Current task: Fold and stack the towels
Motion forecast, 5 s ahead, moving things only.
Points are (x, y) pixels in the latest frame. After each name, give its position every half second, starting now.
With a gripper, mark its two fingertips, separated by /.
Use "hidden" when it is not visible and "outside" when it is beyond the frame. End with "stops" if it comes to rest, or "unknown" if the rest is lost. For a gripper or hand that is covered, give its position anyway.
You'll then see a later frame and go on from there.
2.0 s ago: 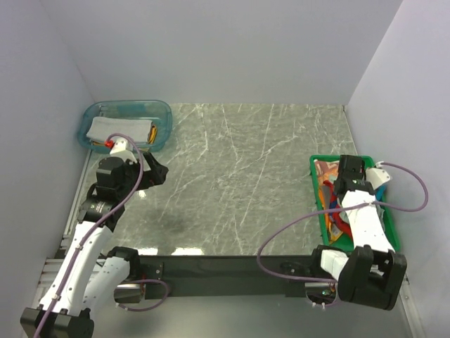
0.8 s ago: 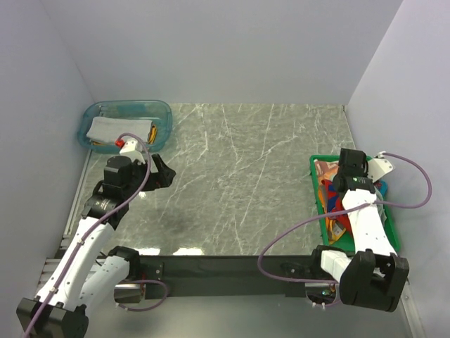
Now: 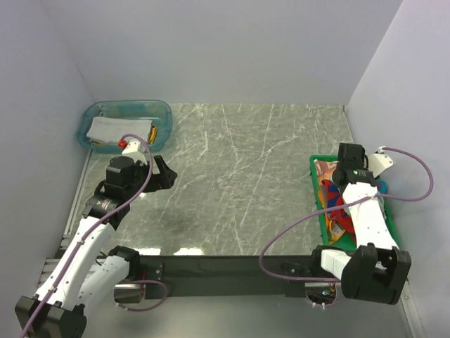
red and blue tiger towel: (354, 199) (353, 198) (353, 197) (352, 196) (350, 194) (347, 188) (347, 187) (354, 181) (338, 181) (334, 181) (333, 180)
pale green towel: (370, 201) (373, 192) (376, 182) (374, 187) (371, 197) (369, 198) (369, 197) (375, 180) (366, 197) (363, 201) (362, 201)
robot's right gripper: (352, 180)/(357, 187) (356, 187)/(360, 192) (366, 165)/(366, 165) (358, 172)/(359, 173) (355, 167)/(367, 181) (336, 174)/(351, 181) (348, 181)/(350, 182) (374, 147)/(374, 147) (363, 172)/(363, 172) (365, 184)/(373, 197) (361, 164)/(374, 182)

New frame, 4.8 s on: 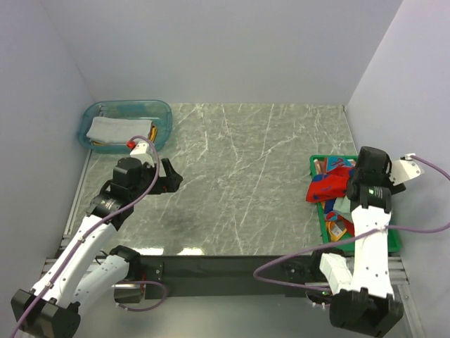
red and blue tiger towel: (333, 180) (333, 180) (332, 181) (333, 164) (303, 138) (219, 171) (215, 182) (218, 186) (223, 193) (227, 198) (227, 198)
robot's left gripper: (159, 179)/(181, 178) (158, 180)/(181, 179) (161, 181)/(183, 181) (159, 181)/(182, 180) (157, 181)/(180, 180) (154, 180)/(177, 178) (163, 182)/(184, 176) (177, 170)/(193, 162) (182, 171)/(197, 164) (191, 159)/(200, 156) (192, 161)/(196, 160)
robot's right gripper: (369, 171)/(379, 189) (350, 165)/(364, 181) (348, 179)/(349, 180) (362, 145)/(362, 145) (301, 79)/(301, 79) (219, 183)/(229, 179) (219, 175)/(232, 169) (235, 193)/(241, 191) (244, 216)/(254, 212) (238, 167)/(250, 165) (226, 158)/(238, 155)

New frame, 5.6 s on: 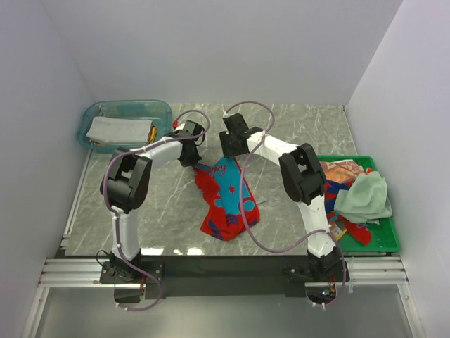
red and blue tiger towel: (227, 199) (226, 199) (226, 199) (225, 149) (227, 107) (232, 133) (229, 167) (222, 169) (220, 169) (219, 179) (219, 186)
robot's left gripper: (193, 165)/(193, 164) (191, 165)/(191, 165) (189, 156)/(189, 156) (184, 98)/(184, 98) (177, 69)/(177, 69) (169, 81)/(169, 81) (190, 96)/(190, 96) (190, 109)/(190, 109) (189, 111)/(189, 111) (184, 141)/(184, 141) (186, 159)/(186, 159)
robot's right gripper: (225, 156)/(235, 154) (228, 156)/(232, 155) (234, 157)/(234, 157) (250, 91)/(250, 91) (281, 69)/(281, 69) (297, 85)/(297, 85) (266, 88)/(266, 88) (251, 112)/(251, 112) (253, 112)/(253, 112) (251, 141)/(251, 141) (255, 157)/(255, 157)

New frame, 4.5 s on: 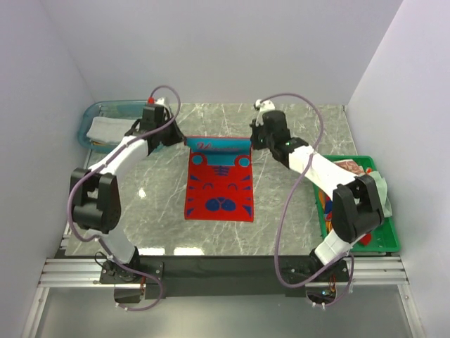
red and blue tiger towel: (219, 178) (219, 186) (219, 189) (218, 192) (220, 184) (222, 178) (223, 179) (223, 180) stops
robot's left gripper: (185, 138)/(185, 138) (186, 158)/(186, 158) (185, 182)/(185, 182) (185, 202)/(185, 202) (190, 188)/(190, 188) (188, 176)/(188, 176) (188, 176)/(188, 176) (188, 201)/(190, 200) (180, 201)/(193, 195) (186, 200)/(198, 195) (194, 213)/(204, 207)
robot's right gripper: (252, 138)/(252, 138) (255, 157)/(255, 157) (253, 179)/(253, 179) (249, 207)/(249, 207) (255, 183)/(255, 183) (257, 172)/(257, 172) (260, 170)/(260, 170) (258, 193)/(259, 193) (256, 190)/(265, 191) (255, 190)/(264, 192) (254, 202)/(263, 205)

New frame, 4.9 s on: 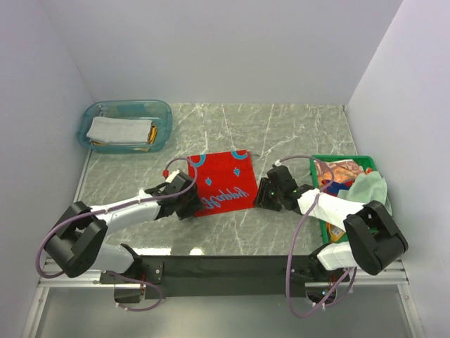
red and blue tiger towel: (223, 183) (223, 182) (222, 183) (222, 183) (223, 181) (223, 179) (221, 164) (221, 165) (222, 171) (222, 174) (223, 177)
robot's left gripper: (193, 214)/(204, 208) (199, 211)/(204, 208) (197, 216)/(203, 212) (196, 216)/(200, 214) (199, 214)/(199, 214) (193, 175)/(193, 175) (184, 117)/(184, 117) (186, 127)/(186, 127) (189, 156)/(189, 156) (190, 179)/(190, 179) (194, 199)/(194, 199)
robot's right gripper: (253, 203)/(263, 206) (256, 202)/(260, 204) (255, 202)/(259, 204) (254, 203)/(257, 204) (256, 205)/(256, 205) (254, 165)/(254, 165) (245, 116)/(245, 116) (244, 123)/(244, 123) (250, 148)/(250, 148) (251, 171)/(251, 171) (253, 190)/(253, 190)

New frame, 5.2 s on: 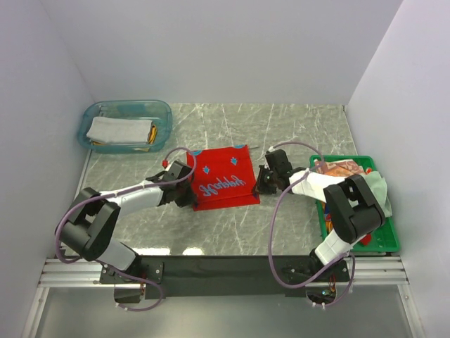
red and blue tiger towel: (223, 178) (223, 178) (225, 180) (225, 180) (226, 181) (226, 182) (225, 182) (222, 184) (219, 186) stops
robot's left gripper: (195, 201)/(195, 201) (194, 195)/(194, 195) (195, 197)/(195, 197) (196, 204)/(196, 204) (196, 195)/(196, 195) (196, 205)/(196, 205) (197, 205)/(197, 205) (181, 210)/(195, 203) (197, 173)/(204, 170) (193, 167)/(195, 166) (191, 171)/(195, 168)
robot's right gripper: (253, 191)/(253, 191) (253, 184)/(253, 184) (256, 194)/(256, 194) (255, 200)/(255, 200) (258, 188)/(258, 188) (258, 204)/(258, 204) (256, 205)/(256, 205) (256, 203)/(267, 206) (239, 165)/(248, 169) (231, 156)/(237, 160) (242, 154)/(248, 158)

